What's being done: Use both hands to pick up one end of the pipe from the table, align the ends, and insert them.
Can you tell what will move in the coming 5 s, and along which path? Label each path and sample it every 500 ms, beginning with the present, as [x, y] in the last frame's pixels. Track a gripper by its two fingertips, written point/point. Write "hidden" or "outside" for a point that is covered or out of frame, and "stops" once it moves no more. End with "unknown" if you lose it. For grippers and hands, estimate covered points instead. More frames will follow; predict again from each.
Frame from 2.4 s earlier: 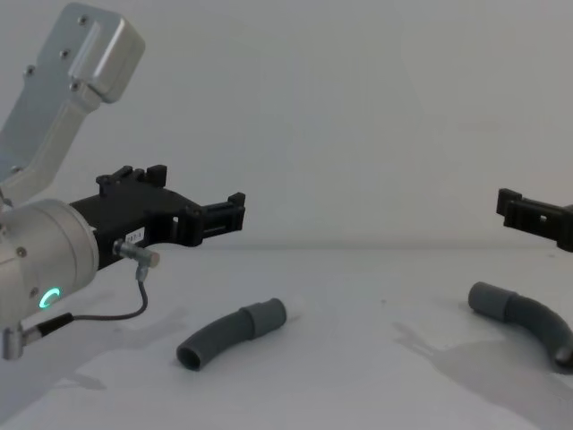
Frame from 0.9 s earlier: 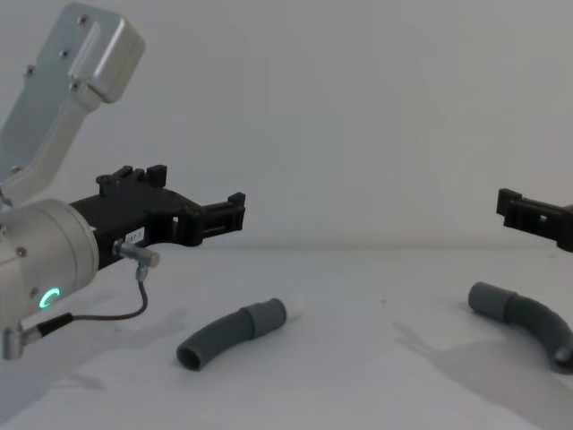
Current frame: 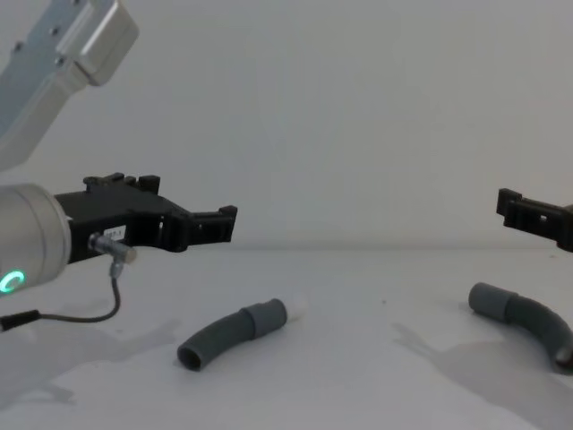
left gripper: [231, 220]/[152, 185] [235, 232]/[167, 190] [244, 255]/[189, 212] [249, 282]/[199, 240] [257, 305]/[208, 263] [266, 315]/[217, 274] [275, 323]/[225, 286] [277, 327]/[235, 296] [272, 325]/[244, 302] stops
right gripper: [502, 202]/[571, 179] [502, 202]/[571, 179] [502, 202]/[571, 179] [502, 202]/[571, 179] [502, 202]/[571, 179] [502, 202]/[571, 179] [502, 202]/[571, 179] [502, 202]/[571, 179] [502, 205]/[571, 182] [508, 223]/[571, 199] [517, 251]/[571, 224]

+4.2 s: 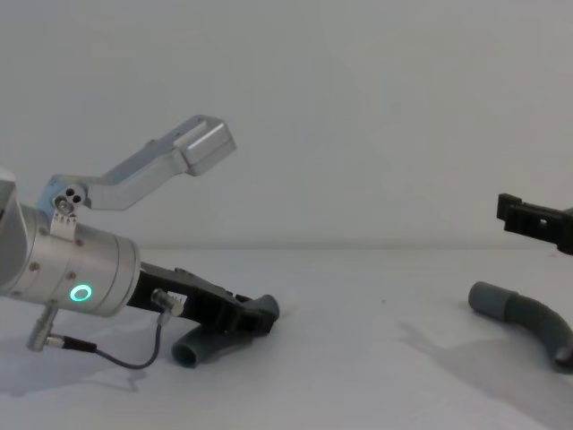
right gripper: [502, 207]/[571, 184] [512, 234]/[571, 209] [517, 257]/[571, 230] [516, 272]/[571, 244] [511, 294]/[571, 264] [505, 307]/[566, 281] [498, 318]/[558, 297] [495, 323]/[554, 301] [493, 328]/[549, 305] [507, 326]/[540, 310] [515, 325]/[535, 312]

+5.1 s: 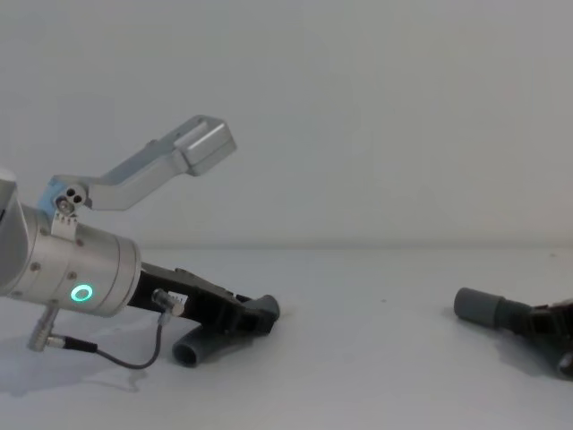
gray hose with white connector: [234, 326] [240, 310] [246, 293] [251, 273] [252, 271] [271, 264] [294, 266] [303, 268] [311, 269] [310, 273] [310, 276]
gray hose with gray socket: [523, 324] [521, 305] [519, 285] [525, 244] [529, 237] [538, 264] [541, 289] [537, 291] [532, 292] [524, 289] [516, 287]
left gripper: [269, 323]/[247, 304] [276, 309]/[256, 288] [283, 294]/[265, 272] [287, 281]/[274, 254] [286, 282]/[280, 254] [306, 277]/[301, 245] [329, 279]/[325, 247] [338, 281]/[335, 249] [346, 283]/[343, 251] [346, 286]/[343, 254] [346, 289]/[342, 258]
right gripper: [517, 324]/[534, 312] [513, 306]/[531, 292] [509, 288]/[528, 273] [517, 248]/[532, 229] [527, 247]/[536, 222] [536, 276]/[539, 245] [541, 305]/[539, 268] [537, 306]/[535, 270] [532, 307]/[529, 272] [523, 304]/[521, 270] [515, 301]/[513, 268]

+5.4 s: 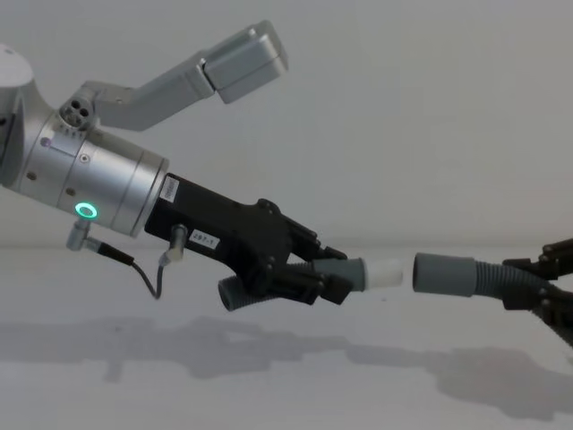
gray hose with white connector: [310, 279] [311, 281] [312, 284] [311, 285] [318, 283] [325, 281] [330, 284] [334, 291] stops
left gripper: [346, 292]/[342, 261] [347, 295]/[343, 263] [348, 298]/[344, 266] [348, 299]/[343, 267] [354, 297]/[350, 265] [362, 295]/[357, 264] [368, 300]/[363, 267] [372, 305]/[367, 272] stops

